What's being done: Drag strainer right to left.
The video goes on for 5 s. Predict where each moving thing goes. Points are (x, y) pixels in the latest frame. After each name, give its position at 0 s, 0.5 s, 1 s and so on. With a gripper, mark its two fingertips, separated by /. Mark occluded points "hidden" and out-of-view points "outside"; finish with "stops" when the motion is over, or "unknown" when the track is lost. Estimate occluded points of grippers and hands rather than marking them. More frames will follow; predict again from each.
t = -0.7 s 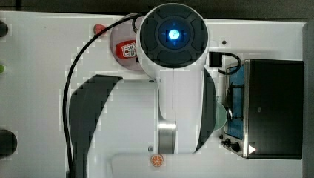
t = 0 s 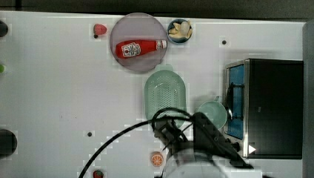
green oval strainer: (165, 100) (165, 100) (165, 100) (165, 100) (159, 103) (153, 105) (141, 108) (121, 109) (101, 109) (82, 105) (66, 104)
gripper: (195, 154)/(170, 124) (176, 123)/(165, 100) (166, 125)/(162, 104) (162, 114)/(159, 94) (154, 116)/(152, 96) (141, 117)/(141, 97) (129, 123)/(129, 103) (105, 121)/(105, 101) (84, 119)/(85, 99) (71, 117)/(71, 97) (55, 115)/(57, 96)

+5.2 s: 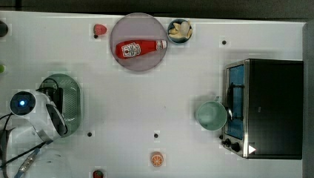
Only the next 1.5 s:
green oval strainer: (60, 105) (63, 111) stops
gripper: (53, 117)/(54, 98) (59, 126)/(58, 106) (73, 105)/(65, 80) (182, 94)/(163, 62)

